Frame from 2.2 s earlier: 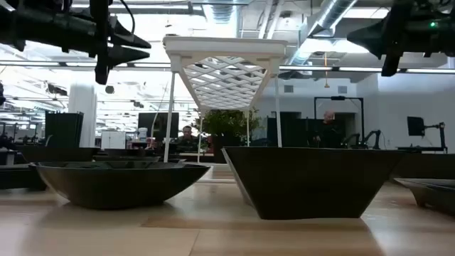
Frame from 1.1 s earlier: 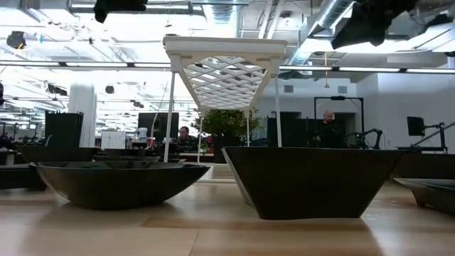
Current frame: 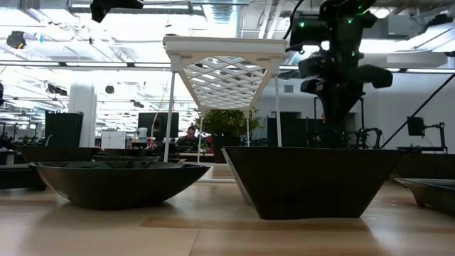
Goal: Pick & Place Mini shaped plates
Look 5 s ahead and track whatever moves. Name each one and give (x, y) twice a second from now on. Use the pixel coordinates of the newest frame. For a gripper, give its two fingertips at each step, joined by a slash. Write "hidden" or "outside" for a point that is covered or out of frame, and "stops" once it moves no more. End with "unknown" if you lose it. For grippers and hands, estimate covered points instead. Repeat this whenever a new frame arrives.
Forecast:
small black square bowl: hidden hidden hidden hidden hidden hidden hidden hidden (336, 142) (321, 108) (285, 78)
robot's left gripper: (142, 30)/(143, 24) (143, 30)/(144, 24) (143, 29)/(144, 23) (142, 29)/(142, 23) (134, 29)/(133, 24) stops
robot's right gripper: (331, 130)/(327, 129) (331, 142)/(326, 141) (340, 150)/(331, 148) (337, 153)/(328, 151) (337, 153)/(328, 151) (337, 155)/(329, 153) (339, 161)/(331, 159) (337, 160)/(334, 160) (340, 153)/(340, 153) (320, 98)/(320, 98) (284, 64)/(284, 64)

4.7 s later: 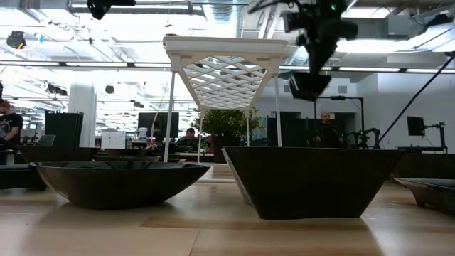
small black square bowl: (310, 86) (269, 72) (237, 75) (235, 84) (233, 91) (233, 92) stops
robot's left gripper: (135, 29)/(134, 23) (135, 28)/(134, 22) (136, 30)/(135, 24) (136, 30)/(135, 24) (136, 30)/(135, 24) (136, 30)/(135, 24) (136, 30)/(135, 24) (136, 30)/(135, 24) (123, 55)/(122, 51) (123, 100)/(120, 100) (131, 95)/(129, 94)
robot's right gripper: (308, 77)/(308, 77) (264, 65)/(264, 65) (229, 77)/(229, 77) (228, 80)/(228, 80) (226, 83)/(226, 83) (228, 84)/(228, 84) (228, 83)/(226, 82) (227, 66)/(223, 64) (268, 11)/(269, 16) outside/(272, 5) (293, 29)/(292, 37)

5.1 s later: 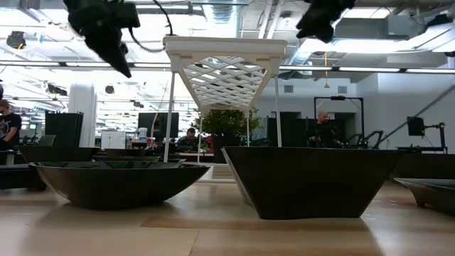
small black faceted bowl: (124, 156) (124, 156) (124, 156) (124, 156) (124, 156) (124, 156) (124, 156) (124, 156) (124, 156) (132, 128) (141, 94)
robot's left gripper: (129, 103)/(127, 102) (129, 126)/(127, 128) (123, 144)/(121, 147) (121, 162)/(119, 165) (121, 166)/(118, 168) (121, 167)/(118, 170) (121, 169)/(119, 172) (121, 176)/(119, 179) (121, 176)/(119, 178) (123, 168)/(123, 168) (133, 123)/(133, 123)
robot's right gripper: (296, 30)/(296, 37) (306, 31)/(305, 38) stops

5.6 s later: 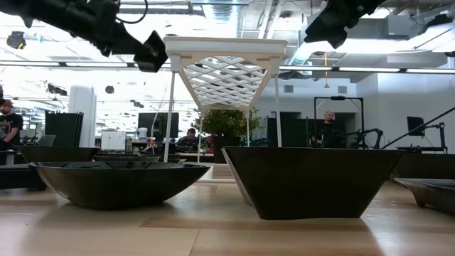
small black faceted bowl: (152, 53) (185, 29) (209, 29) (221, 44) (224, 63) (225, 70) (225, 74) stops
robot's left gripper: (149, 72)/(149, 72) (184, 44)/(184, 44) (216, 54)/(216, 54) (221, 66)/(221, 66) (221, 80)/(221, 80) (218, 87)/(219, 87) (219, 89)/(220, 89) (215, 89)/(218, 89) (213, 76)/(216, 77) (160, 49)/(161, 46) (105, 99)/(107, 93)

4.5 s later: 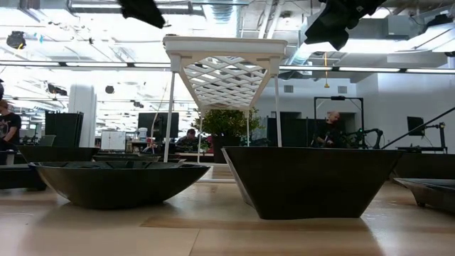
mini black rectangular dish: (58, 157) (58, 157) (58, 157) (58, 157) (58, 157) (58, 157) (64, 143) (72, 125) (80, 97) hidden hidden
robot's left gripper: (160, 49)/(161, 46) (105, 99)/(107, 93) (68, 144)/(72, 140) (66, 163)/(72, 160) (63, 174)/(69, 172) (63, 181)/(67, 179) (65, 180)/(65, 180) (58, 173)/(58, 173) (78, 131)/(78, 131) (111, 54)/(111, 53) outside
robot's right gripper: (305, 35)/(304, 42) (306, 37)/(306, 43) (308, 38)/(307, 45) (309, 39)/(308, 46) (309, 39)/(308, 46) (309, 39)/(308, 46) (309, 39)/(308, 46) (309, 40)/(308, 46) (309, 40)/(308, 46) (312, 42)/(310, 48) (301, 23)/(299, 30)

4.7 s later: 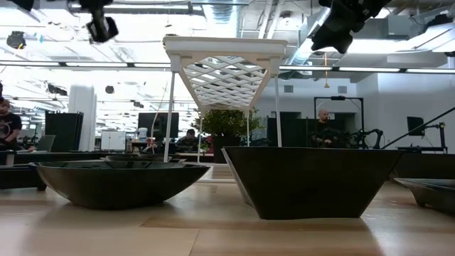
mini black rectangular dish: hidden hidden hidden (214, 25) (220, 53) (221, 68) (221, 78) (220, 84) stops
robot's left gripper: (132, 10)/(131, 9) (146, 8)/(146, 8) (179, 26)/(179, 26) (201, 46)/(201, 46) (209, 73)/(209, 73) (206, 82)/(206, 82) (206, 83)/(206, 82) (208, 85)/(208, 85) (197, 47)/(197, 46) (170, 42)/(170, 41) (158, 50)/(158, 49)
robot's right gripper: (311, 42)/(310, 48) (295, 2)/(292, 9) (294, 21)/(291, 28) (295, 25)/(292, 32) (297, 30)/(295, 37) (298, 31)/(295, 38) (297, 30)/(295, 38) (298, 29)/(295, 37) (294, 34)/(293, 44) (360, 57)/(356, 71) (435, 99)/(424, 110)

